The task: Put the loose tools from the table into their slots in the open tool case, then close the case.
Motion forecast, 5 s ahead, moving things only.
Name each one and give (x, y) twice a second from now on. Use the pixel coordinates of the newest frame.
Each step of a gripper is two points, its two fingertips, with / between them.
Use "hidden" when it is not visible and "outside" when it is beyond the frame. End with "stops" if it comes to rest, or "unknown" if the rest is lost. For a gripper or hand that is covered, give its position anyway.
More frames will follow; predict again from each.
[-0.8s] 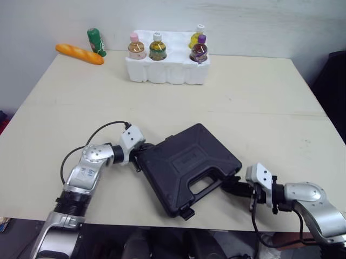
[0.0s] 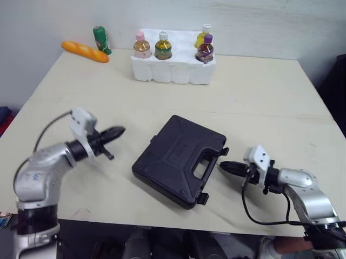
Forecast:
left gripper: (124, 127)/(125, 129) (164, 132)/(164, 135) (204, 137)/(204, 140) (211, 140)/(210, 142) (208, 141)/(208, 143) (207, 141)/(207, 143) (206, 141)/(206, 143) (210, 140)/(209, 143) (200, 155)/(199, 158) (192, 179)/(191, 182) (189, 188)/(189, 191)
right gripper: (221, 163)/(220, 165) (225, 163)/(224, 165) (229, 162)/(228, 165) (226, 157)/(225, 159) (221, 151)/(220, 153) (219, 151)/(218, 153) (216, 151)/(215, 153) (219, 151)/(218, 154) (229, 166)/(228, 168) (225, 188)/(225, 190) (213, 204)/(213, 207)

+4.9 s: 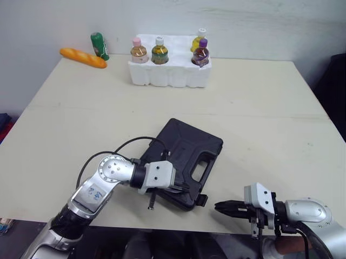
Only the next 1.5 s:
left gripper: (190, 187)/(189, 190) (187, 189)/(187, 192) (184, 188)/(184, 192) (176, 172)/(176, 175)
right gripper: (215, 205)/(215, 208) (203, 200)/(203, 204) (196, 197)/(196, 200) (209, 196)/(209, 199)

